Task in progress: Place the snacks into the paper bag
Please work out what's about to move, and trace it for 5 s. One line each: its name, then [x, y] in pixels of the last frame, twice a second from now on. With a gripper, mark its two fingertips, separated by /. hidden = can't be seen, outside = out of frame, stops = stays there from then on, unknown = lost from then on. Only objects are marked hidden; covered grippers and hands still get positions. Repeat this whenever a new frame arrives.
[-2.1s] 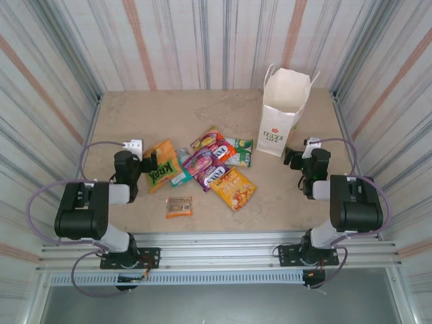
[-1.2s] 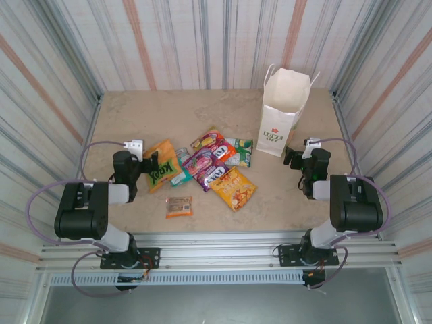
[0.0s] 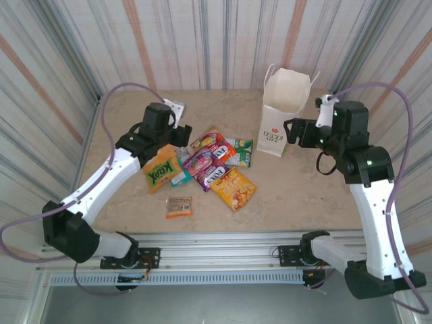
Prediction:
white paper bag: [283, 111] [283, 111] [283, 111] [283, 114] [283, 122] [287, 127] [291, 131] stops
robot's left gripper: [171, 124]/[190, 129] [175, 127]/[193, 132] [177, 129]/[195, 134] [178, 130]/[196, 135] [178, 130]/[196, 135] [178, 132]/[196, 137] [178, 133]/[196, 138] [179, 133]/[197, 138] [180, 133]/[198, 138] [181, 134]/[199, 138] [174, 138]/[192, 139]
robot's right gripper: [285, 125]/[311, 127] [262, 116]/[284, 117] [258, 98]/[273, 100] [265, 102]/[265, 102] [270, 113]/[270, 113] [269, 127]/[270, 127] [274, 128]/[274, 128] [267, 130]/[277, 128] [265, 130]/[281, 128] [266, 130]/[284, 130] [273, 126]/[292, 126]

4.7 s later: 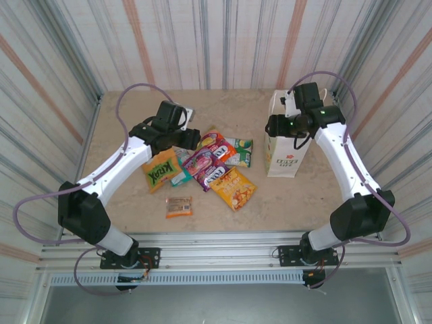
orange and green chip bag: [161, 165] [161, 165] [161, 165] [161, 165] [161, 165] [161, 165] [161, 165] [160, 163] [160, 163] [173, 133] [207, 98]
robot's left gripper: [181, 134]/[199, 138] [170, 141]/[187, 141] [151, 155]/[165, 150] [140, 171]/[151, 163] [142, 175]/[151, 167] [144, 177]/[152, 169] [147, 179]/[154, 171] [147, 178]/[154, 171] [144, 173]/[151, 165] [138, 162]/[146, 154] [169, 147]/[180, 143]
robot's right gripper: [266, 130]/[285, 130] [276, 122]/[295, 122] [244, 126]/[261, 121] [186, 141]/[200, 135] [173, 145]/[186, 142] [165, 150]/[179, 148] [165, 159]/[178, 158] [161, 162]/[169, 163] [164, 161]/[165, 161] [167, 140]/[168, 140] [211, 94]/[211, 94]

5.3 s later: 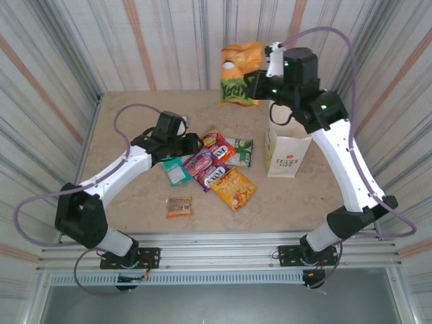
orange and green chip bag: [242, 74] [311, 76] [311, 81] [307, 88] [302, 94] [295, 108] [289, 121] [288, 132] hidden hidden hidden
robot's left gripper: [192, 147]/[202, 144] [206, 145]/[216, 143] [206, 142]/[217, 141] [206, 142]/[217, 141] [206, 142]/[217, 141] [206, 143]/[216, 142] [203, 143]/[214, 141] [191, 151]/[202, 148] [176, 169]/[184, 163] [180, 165]/[187, 160] [193, 163]/[200, 160]
robot's right gripper: [245, 78]/[245, 78] [313, 77]/[313, 77] [302, 92]/[302, 92] [315, 64]/[315, 64] [306, 95]/[306, 95] [295, 109]/[295, 109] [287, 115]/[291, 115] [280, 109]/[288, 108] [236, 144]/[243, 139] [218, 149]/[225, 145] [219, 149]/[226, 145]

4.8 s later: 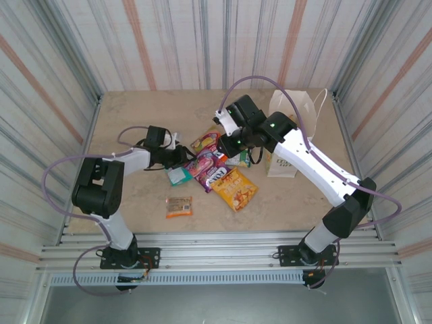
purple Fox's candy bag: [208, 170] [211, 173] [211, 163] [215, 155] [221, 155] [224, 151] [230, 148] [244, 122] [267, 104] [292, 89] [306, 80]
robot's left gripper: [189, 162]/[196, 158] [199, 163]/[201, 163] [201, 156]/[202, 156] [207, 150]/[207, 150] [211, 150]/[211, 150] [214, 143]/[214, 143] [211, 135]/[214, 140] [194, 124]/[208, 131] [198, 134]/[212, 138] stops
robot's right gripper: [219, 149]/[225, 145] [220, 151]/[226, 147] [228, 149]/[233, 145] [230, 147]/[237, 138] [227, 156]/[232, 145] [225, 159]/[227, 151] [227, 156]/[228, 153] [245, 130]/[247, 127] [274, 93]/[278, 91] [303, 84]/[306, 84] [295, 94]/[299, 94]

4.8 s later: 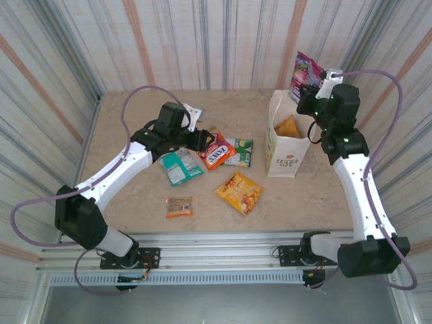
purple Fox's candy bag: [306, 80] hidden hidden hidden hidden hidden [288, 138] [288, 138] hidden hidden hidden
teal snack pouch: [181, 167] [181, 167] [181, 167] [181, 167] [182, 167] [182, 167] [183, 167] [186, 164] [188, 154] [198, 143] [209, 144]
robot's left gripper: [200, 135]/[213, 139] [200, 136]/[213, 139] [187, 138]/[200, 138] [161, 160]/[171, 153] [153, 168]/[163, 160] [157, 166]/[166, 158] [164, 160]/[170, 155] [168, 153]/[169, 153] [170, 138]/[170, 138] [187, 128]/[187, 128] [196, 130]/[196, 130]
robot's right gripper: [301, 87]/[305, 87] [288, 97]/[299, 99] [264, 102]/[277, 101] [211, 137]/[223, 130] [190, 156]/[201, 149] [187, 168]/[196, 162] [189, 175]/[196, 171] [188, 174]/[196, 169] [192, 148]/[203, 140] [213, 135]/[226, 122] [225, 139]/[236, 121]

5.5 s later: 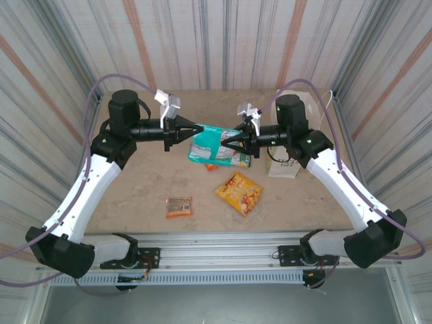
teal snack pouch: [216, 145] [228, 129] [287, 85] [313, 84] [295, 118] [286, 139] [286, 139] [286, 139] [286, 139] [286, 139] hidden
robot's left gripper: [202, 129]/[202, 129] [195, 112]/[202, 122] [194, 115]/[204, 120] [197, 121]/[207, 124] [198, 132]/[207, 133] [210, 146]/[219, 152] [212, 164]/[219, 174] [210, 159]/[218, 170] [213, 161]/[215, 164] [210, 155]/[210, 155] [196, 134]/[196, 134]
robot's right gripper: [223, 144]/[224, 138] [235, 129]/[237, 126] [297, 82]/[301, 81] [315, 88]/[319, 89] [299, 104]/[304, 106] [299, 102]/[310, 104] [298, 113]/[309, 115] [297, 115]/[307, 116] [295, 116]/[305, 117] [289, 115]/[301, 114] [263, 126]/[276, 114]

